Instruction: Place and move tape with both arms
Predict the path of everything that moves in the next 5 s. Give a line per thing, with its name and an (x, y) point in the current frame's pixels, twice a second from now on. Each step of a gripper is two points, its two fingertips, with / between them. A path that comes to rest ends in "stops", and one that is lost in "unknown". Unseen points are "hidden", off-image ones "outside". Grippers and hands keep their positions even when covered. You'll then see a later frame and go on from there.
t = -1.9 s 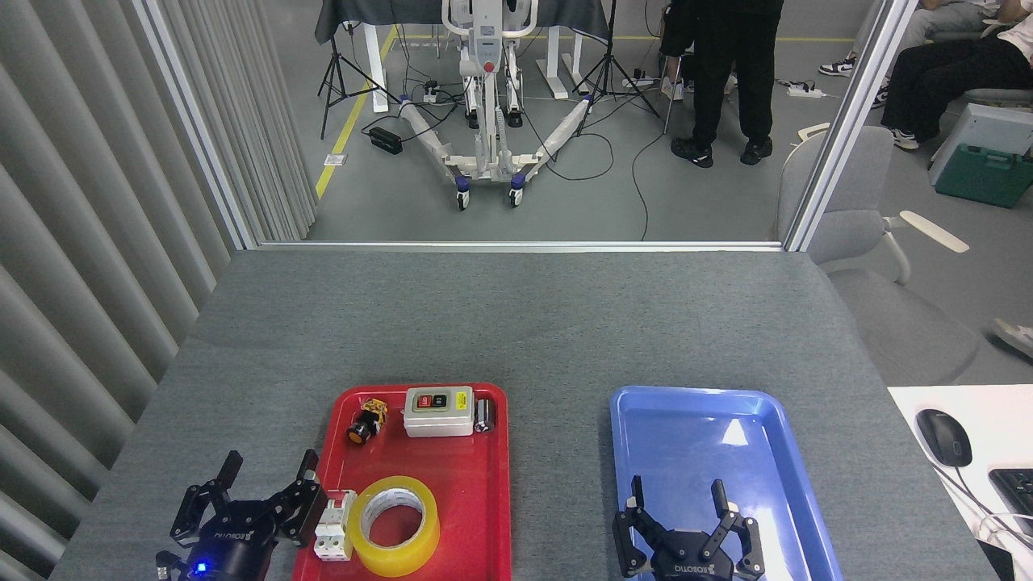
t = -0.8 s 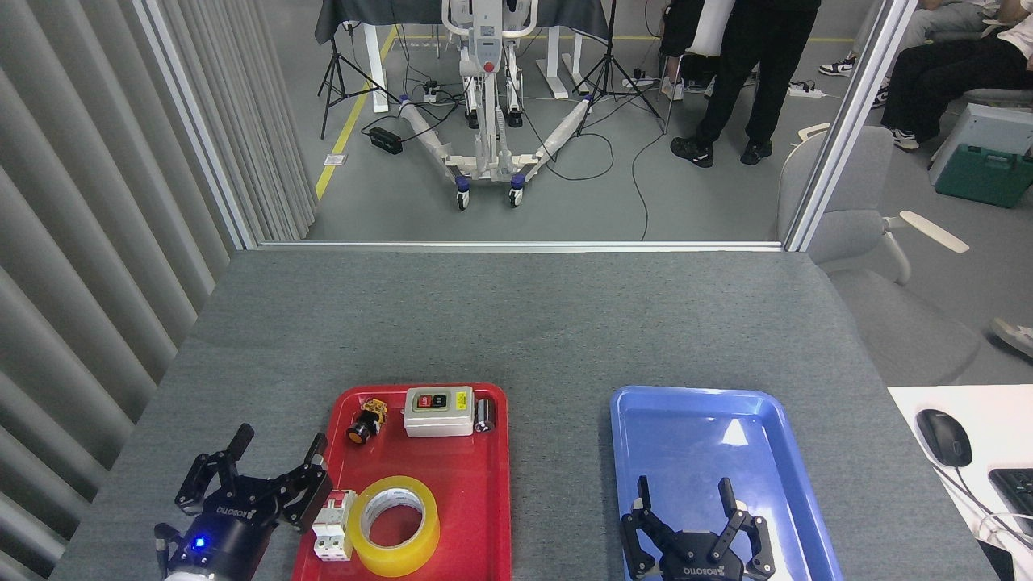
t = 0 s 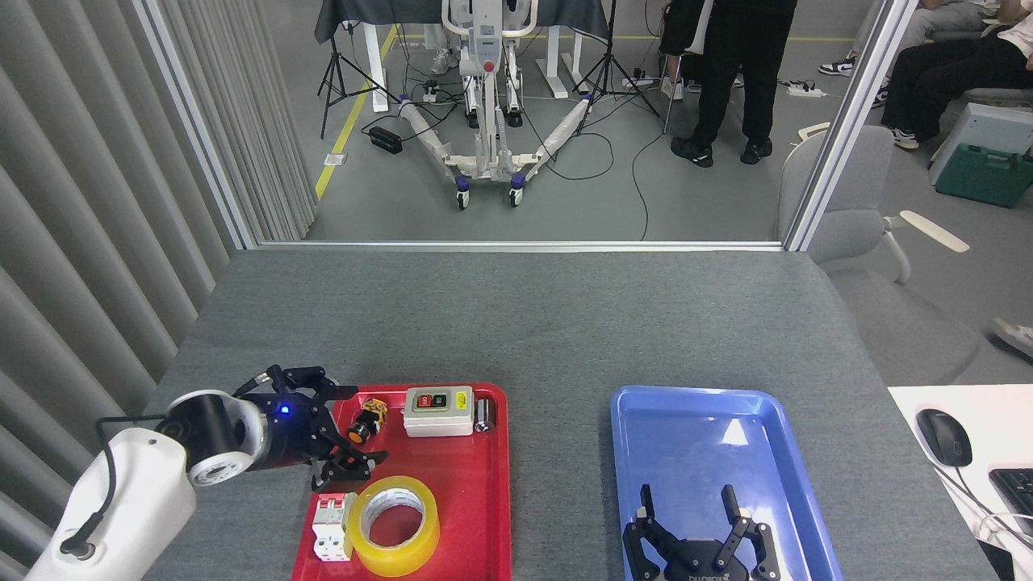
yellow tape roll: (394, 525) (394, 525) (394, 525) (394, 525) (412, 527) (492, 489) (547, 465) (564, 470) (586, 486) (607, 508) (622, 517)
robot's left gripper: (358, 396)/(382, 454) (390, 430)/(412, 483) (385, 459)/(402, 505) (377, 486)/(384, 507) (402, 497)/(402, 497) (474, 443)/(474, 443) (531, 438)/(531, 438) (544, 442)/(544, 442) (565, 457)/(565, 457) (578, 467)/(590, 487) (545, 438)/(567, 473)
robot's right gripper: (721, 485)/(646, 486) (757, 493)/(681, 488) (759, 486)/(682, 482) (763, 487)/(685, 485) (772, 488)/(694, 487) (772, 481)/(694, 481) (750, 469)/(674, 479) (682, 479)/(624, 530) (626, 509)/(577, 577) (587, 522)/(555, 569) (585, 537)/(575, 550)

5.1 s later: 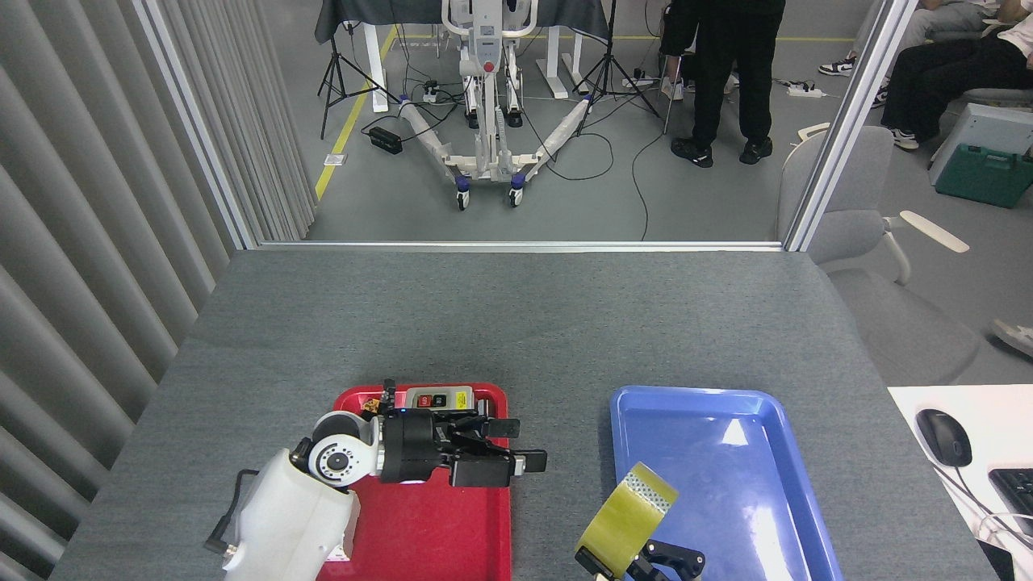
yellow tape roll: (626, 520) (711, 473) (774, 451) (762, 486) (761, 497) (749, 505) stops
robot's left gripper: (524, 427)/(546, 459) (351, 425)/(392, 440) (277, 464)/(344, 483) (255, 479)/(322, 482) (253, 455)/(320, 457) stops
robot's right gripper: (588, 536)/(580, 547) (663, 476)/(649, 483) (733, 442)/(720, 442) (724, 476)/(711, 474) (756, 496)/(688, 483) (758, 492)/(689, 480) (771, 430)/(699, 423) (763, 435)/(689, 433) (758, 469)/(683, 467) (758, 485)/(682, 481) (761, 484)/(685, 481)

